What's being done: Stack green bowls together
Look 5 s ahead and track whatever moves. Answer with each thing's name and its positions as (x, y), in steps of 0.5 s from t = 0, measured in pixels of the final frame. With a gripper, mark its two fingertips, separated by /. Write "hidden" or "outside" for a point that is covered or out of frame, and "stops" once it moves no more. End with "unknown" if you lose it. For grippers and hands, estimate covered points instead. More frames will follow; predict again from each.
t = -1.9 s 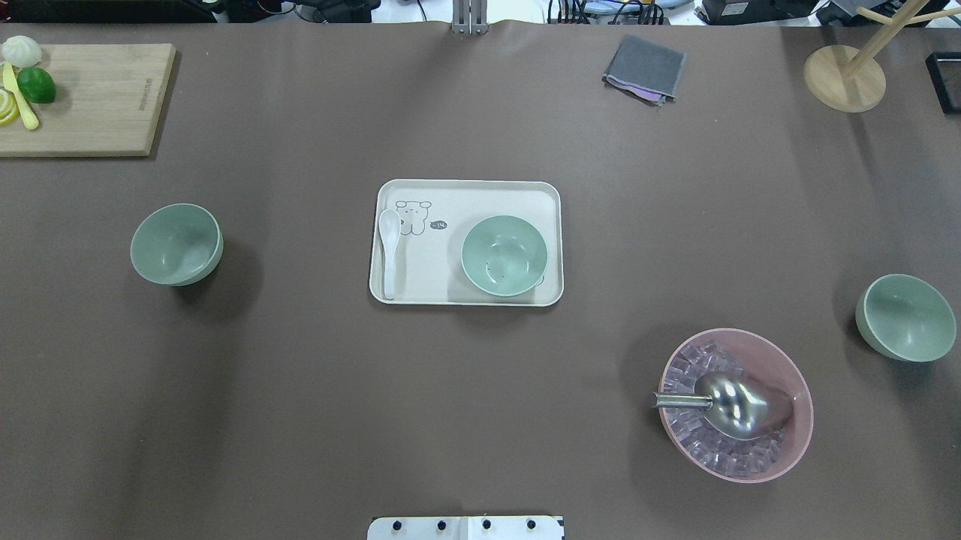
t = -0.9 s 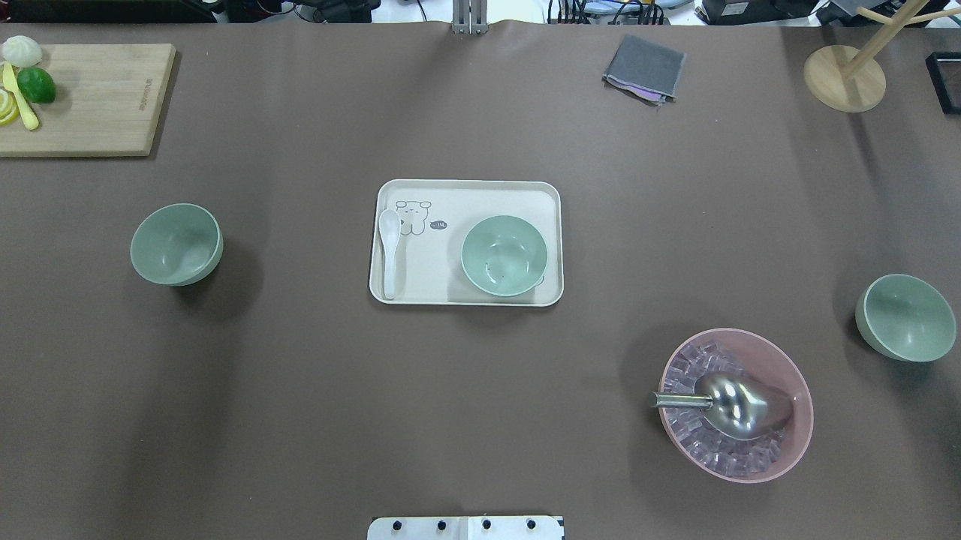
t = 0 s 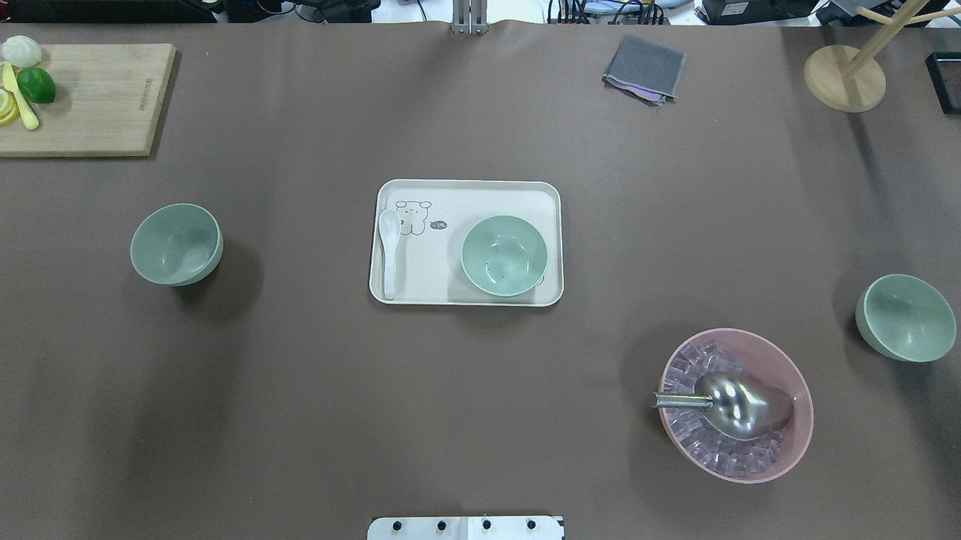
green bowl: (177, 245) (177, 245) (177, 245) (177, 245) (180, 245) (183, 246) (187, 247) (190, 247) (196, 241) (203, 239) (258, 220)
robot's left gripper: outside outside outside/(23, 190) (79, 211)/(133, 216) (107, 214)/(154, 220) (134, 223)/(161, 227) (148, 230)/(166, 234) (157, 230)/(164, 231) (159, 230)/(164, 231) (164, 229)/(166, 230) (197, 214)/(199, 214)
robot's right gripper: outside outside (902, 214)/(957, 212) (876, 214)/(934, 213) stops

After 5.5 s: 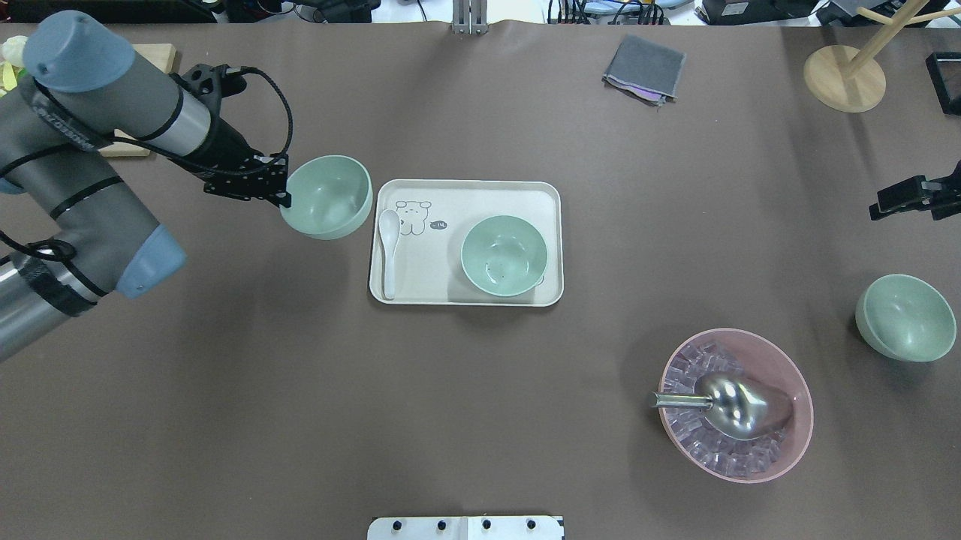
green bowl: (326, 197) (404, 211) (482, 225) (514, 234) (509, 240) (508, 243) (508, 246) stops
robot's left gripper: (286, 203)/(288, 203) (401, 221)/(403, 220) (465, 241)/(468, 240) (470, 248)/(473, 247) (466, 252)/(469, 250) (462, 252)/(465, 251) (464, 257)/(467, 256) stops

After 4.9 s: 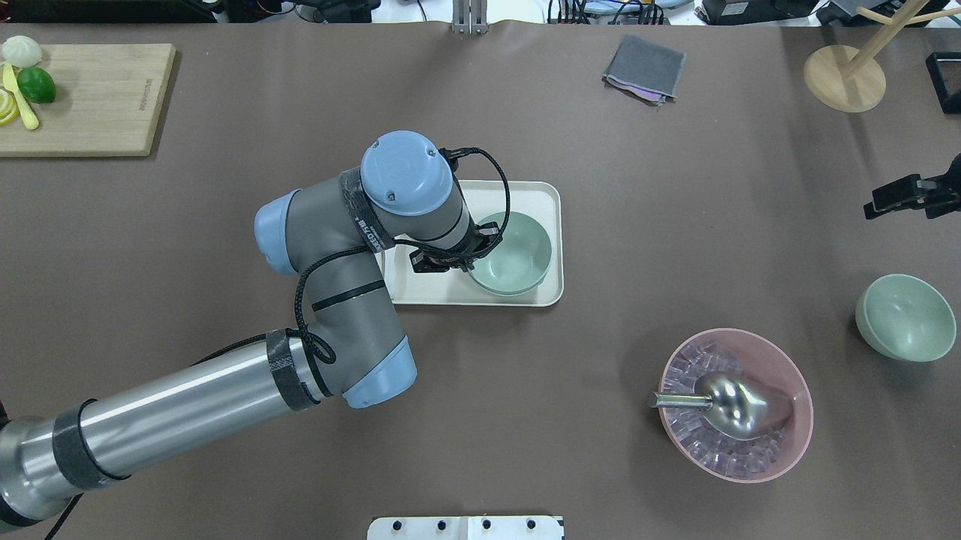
robot's left gripper: (466, 264)/(468, 263) (466, 264)/(468, 263) (466, 262)/(469, 261) (466, 261)/(469, 260) (465, 262)/(470, 260) (452, 263)/(486, 251) (422, 254)/(478, 235) (252, 217)/(311, 208) (10, 184)/(68, 193) outside/(9, 205) outside/(6, 207)
robot's right gripper: (866, 213)/(923, 212) (866, 213)/(923, 212) (865, 212)/(922, 212) (865, 212)/(922, 212) (865, 212)/(922, 212) (864, 211)/(921, 211) (869, 215)/(926, 214) (897, 245)/(954, 244) (938, 293)/outside (946, 310)/outside (932, 316)/outside

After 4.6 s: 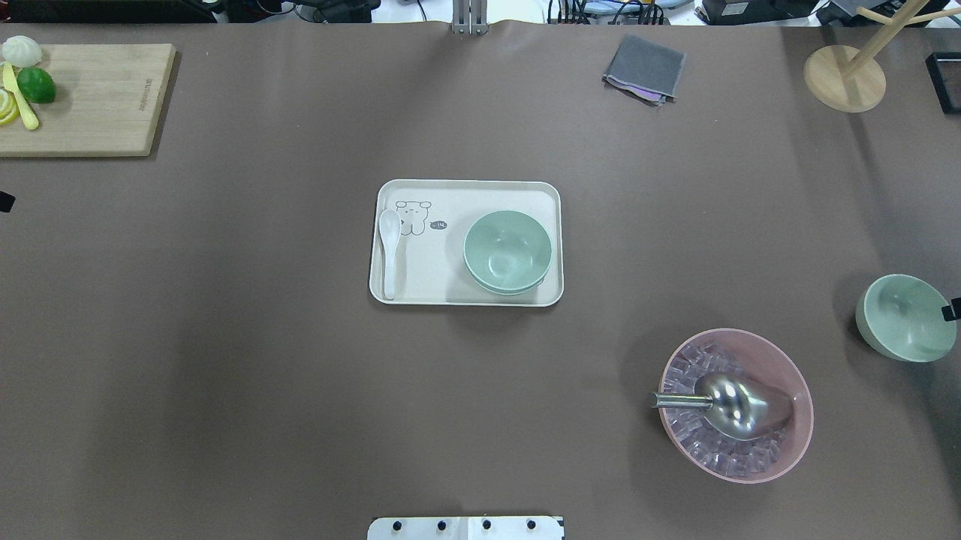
green bowl: (905, 318) (905, 318) (903, 319) (885, 293) (837, 207) (790, 120) (692, 131) (588, 156) (539, 213) (516, 248) (512, 248)
robot's left gripper: outside/(8, 205) outside/(6, 207) outside/(7, 207) outside/(9, 208) outside outside outside outside stops
robot's right gripper: (944, 313)/outside (930, 316)/(959, 314) (932, 316)/(946, 315) (930, 305)/(932, 305) (893, 205)/(895, 206) (838, 123)/(841, 123) (733, 124)/(735, 125) (637, 169)/(639, 170) (582, 227)/(584, 228) (557, 266)/(559, 267) (551, 267)/(553, 267)

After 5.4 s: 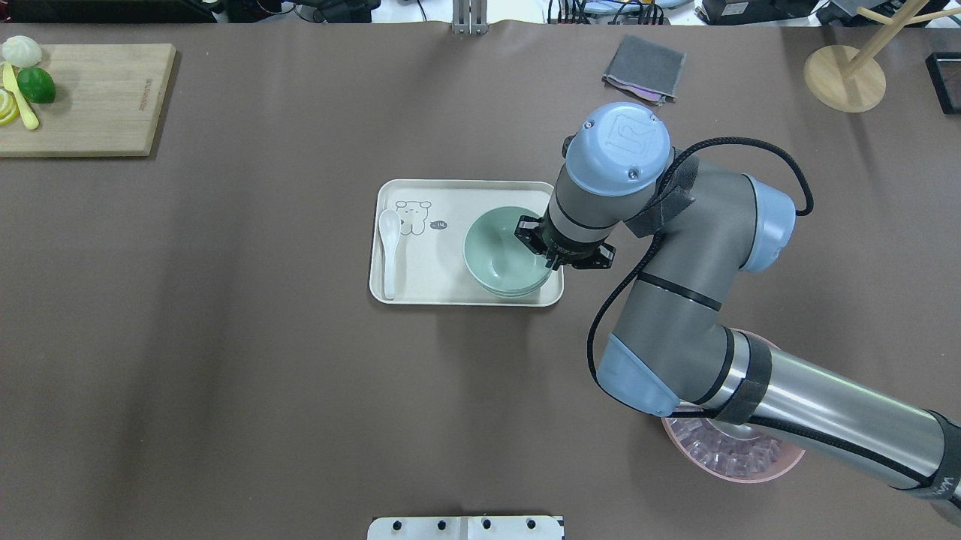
robot's right gripper: (553, 260)/(555, 261) (552, 253)/(554, 254) (550, 253)/(552, 254) (551, 253)/(553, 254) (551, 253)/(553, 254) (552, 255)/(554, 256) (551, 255)/(553, 256) (548, 254)/(556, 256) (532, 238)/(576, 253) (572, 207)/(629, 219) (692, 174)/(750, 175)

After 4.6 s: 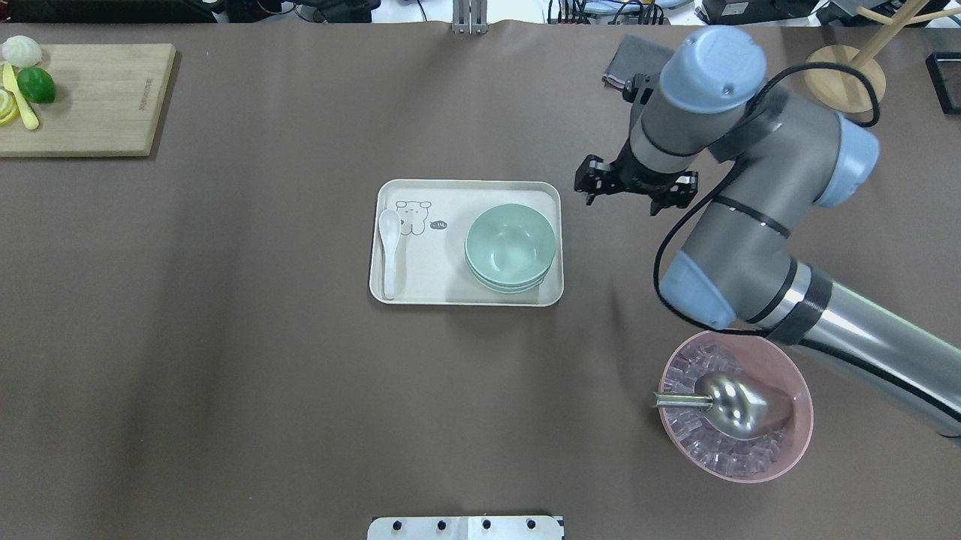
robot's right gripper: (588, 201)/(645, 211) (716, 172)/(774, 172) (886, 197)/(945, 189) outside outside outside stops

